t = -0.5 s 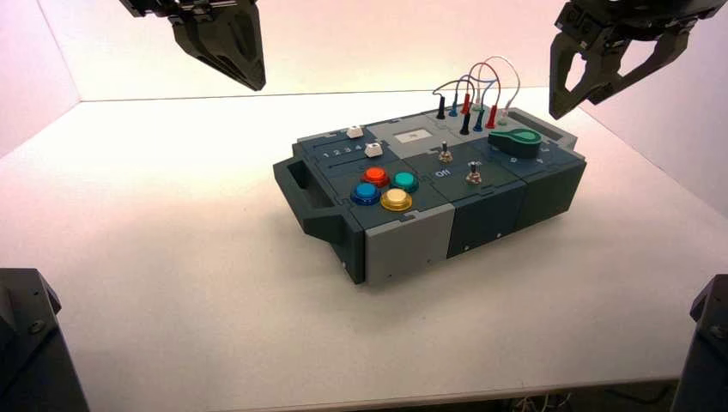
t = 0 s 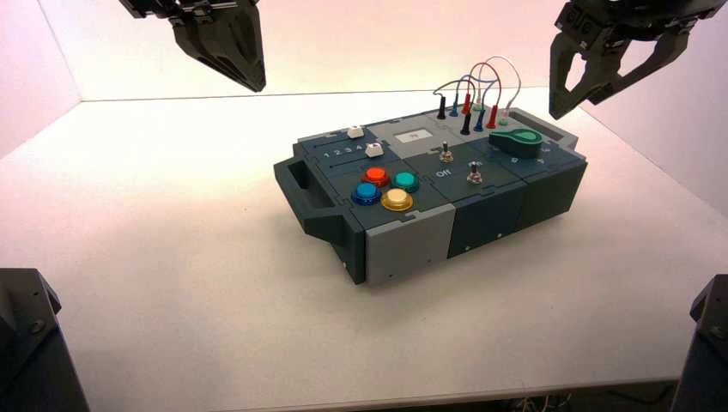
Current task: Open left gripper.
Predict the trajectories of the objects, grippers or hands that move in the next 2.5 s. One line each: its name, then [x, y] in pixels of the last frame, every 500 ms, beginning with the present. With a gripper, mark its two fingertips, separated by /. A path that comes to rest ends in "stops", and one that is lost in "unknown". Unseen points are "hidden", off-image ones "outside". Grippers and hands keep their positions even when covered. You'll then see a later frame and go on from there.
robot's left gripper: [250, 78]/[250, 78] [250, 73]/[250, 73] [249, 72]/[249, 72] [200, 82]/[286, 85] [191, 75]/[277, 77] unknown

